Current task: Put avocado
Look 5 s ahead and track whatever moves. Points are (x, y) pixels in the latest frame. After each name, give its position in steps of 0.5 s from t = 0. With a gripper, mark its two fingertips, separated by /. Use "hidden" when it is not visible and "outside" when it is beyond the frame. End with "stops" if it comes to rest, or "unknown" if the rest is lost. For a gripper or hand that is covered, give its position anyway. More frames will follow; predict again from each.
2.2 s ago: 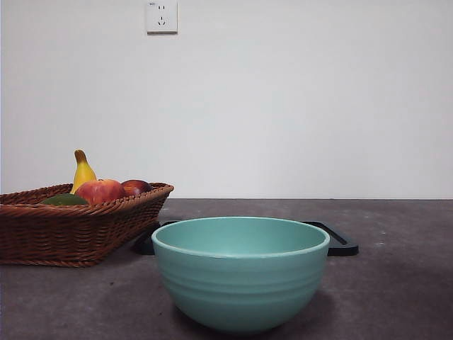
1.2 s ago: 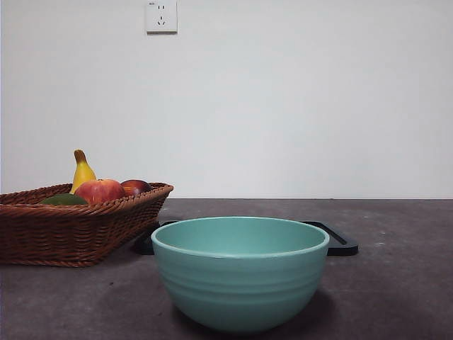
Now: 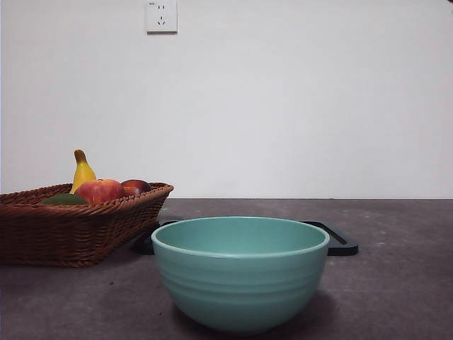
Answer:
green avocado: (64, 211) (64, 211) (64, 211) (64, 211) (64, 211) (59, 212) (53, 210) (78, 163) (153, 117) (217, 196) (231, 257)
left gripper: outside outside (4, 102)/(39, 81) (20, 165)/(77, 156) (37, 204)/(90, 203) (35, 219)/(87, 221) (29, 220)/(78, 223) (58, 170)/(106, 171) (138, 127)/(193, 120) (201, 207)/(259, 209) (218, 259)/(279, 267)

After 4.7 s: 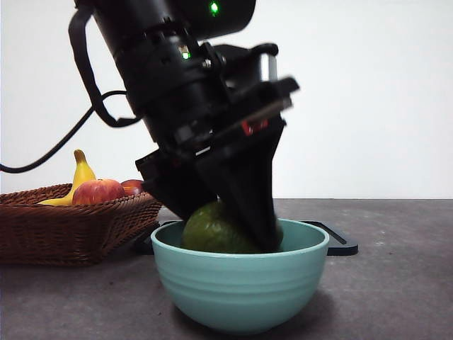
green avocado: (232, 235) (231, 266) (239, 263) (239, 263) (239, 263) (239, 263) (239, 263) (241, 261) (220, 200) (239, 187) (239, 202)
teal bowl: (240, 274) (235, 274) (238, 275) (239, 275) (239, 275) (239, 275) (239, 275) (240, 273) (219, 210) (239, 193) (239, 207)
left gripper: (214, 245)/(273, 253) (220, 263)/(281, 271) (237, 177)/(288, 165) (111, 56)/(150, 33) (55, 63)/(79, 9) (34, 66)/(52, 0) stops
right gripper: outside outside outside outside (346, 89)/(386, 132) (298, 163)/(340, 185) (268, 231)/(301, 234) (272, 242)/(285, 239) (258, 189)/(269, 188) (270, 181)/(276, 180) (270, 165)/(281, 166)

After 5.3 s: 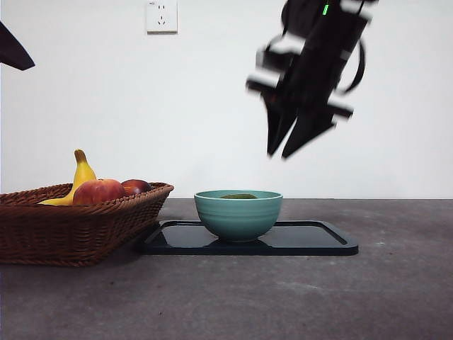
left gripper: (35, 66)/(52, 0) (35, 66)/(52, 0) (35, 66)/(53, 0) (44, 37)/(48, 28) (45, 37)/(48, 29) outside outside outside outside outside outside
right gripper: (270, 156)/(284, 158) (331, 2)/(346, 12) (376, 5)/(389, 25) (377, 9)/(383, 16) (369, 3)/(375, 11) (369, 3)/(375, 11) (369, 3)/(375, 11) (369, 3)/(375, 11) (369, 3)/(375, 11) outside outside

